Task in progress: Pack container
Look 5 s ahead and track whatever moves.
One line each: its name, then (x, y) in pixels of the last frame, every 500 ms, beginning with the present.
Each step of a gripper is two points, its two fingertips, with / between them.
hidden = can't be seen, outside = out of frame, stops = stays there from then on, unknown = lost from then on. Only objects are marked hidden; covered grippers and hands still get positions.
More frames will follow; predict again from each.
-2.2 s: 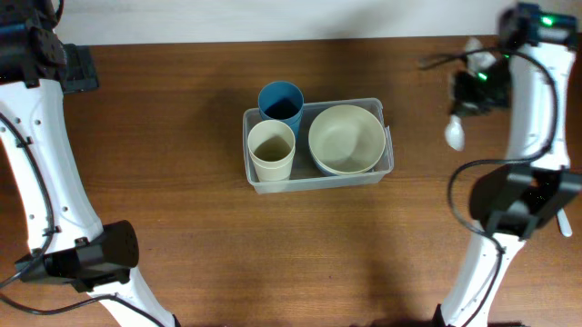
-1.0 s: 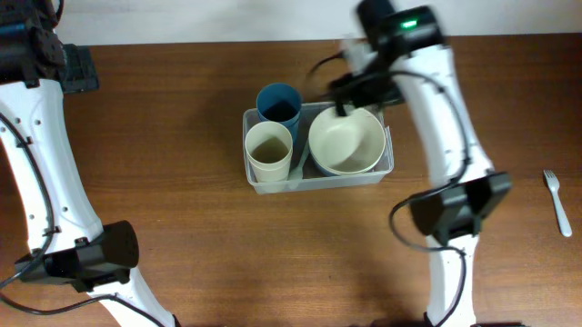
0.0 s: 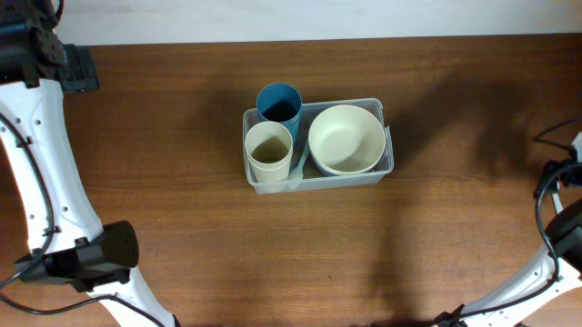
white plastic fork: (557, 203) (557, 203) (557, 203) (557, 203) (555, 202) (538, 191) (527, 184) (527, 184) (527, 184) (527, 184) (517, 183)
robot's right gripper: (538, 197)/(577, 210) (543, 208)/outside (540, 206)/(580, 208) (536, 210)/(573, 211) (555, 210)/(555, 210) (545, 162)/(545, 162) (516, 135)/(548, 133) (519, 178)/(545, 180) (513, 185)/(538, 186) (527, 187)/(527, 187) (522, 176)/(522, 176)

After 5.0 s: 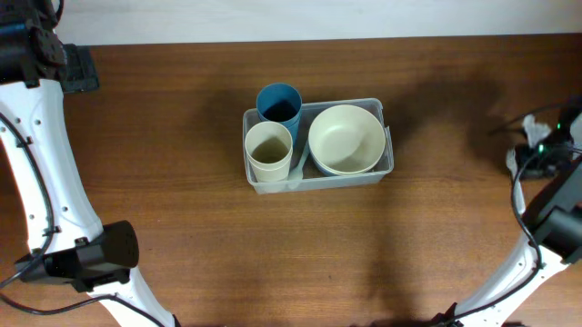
white plastic fork: (517, 183) (517, 182) (517, 182) (518, 182) (521, 181) (490, 156) (451, 125) (395, 108) (338, 110) (318, 117) (313, 128)
robot's right gripper: (522, 176)/(522, 176) (512, 157)/(526, 158) (519, 172)/(535, 174) (507, 175)/(524, 176) (519, 176)/(519, 176) (517, 175)/(517, 175) (490, 106)/(490, 106) (380, 99)/(380, 99) (332, 98)/(332, 98) (313, 107)/(314, 107) (305, 123)/(311, 124)

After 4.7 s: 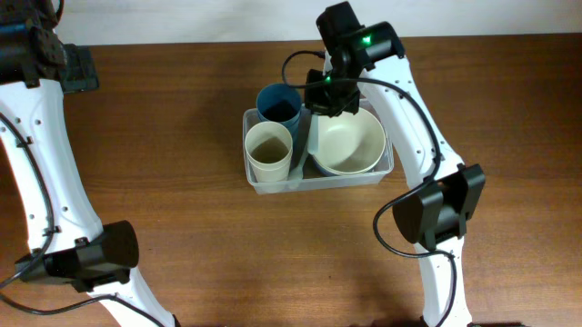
white plastic fork: (316, 121) (312, 132) (308, 144) (305, 155) stops
robot's right gripper: (312, 111)/(314, 111) (295, 123)/(316, 128) (353, 89)/(393, 106) (434, 66)/(478, 93) (432, 67)/(477, 94) (510, 8)/(569, 31) (502, 96)/(565, 111) (458, 170)/(516, 179) (442, 186)/(497, 192) (428, 197)/(479, 201) (428, 197)/(479, 201)

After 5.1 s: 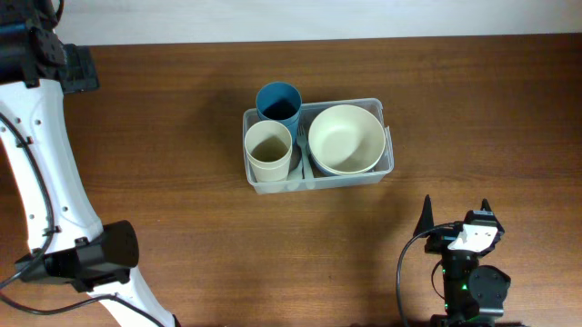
robot's left gripper: (13, 89)/(75, 79) (18, 92)/(80, 82) outside/(23, 109) outside/(40, 91) (98, 147)/(158, 139) (128, 187)/(182, 183) (128, 201)/(183, 196) (136, 211)/(187, 205) (136, 211)/(187, 204) (134, 208)/(186, 201) (131, 206)/(183, 199)

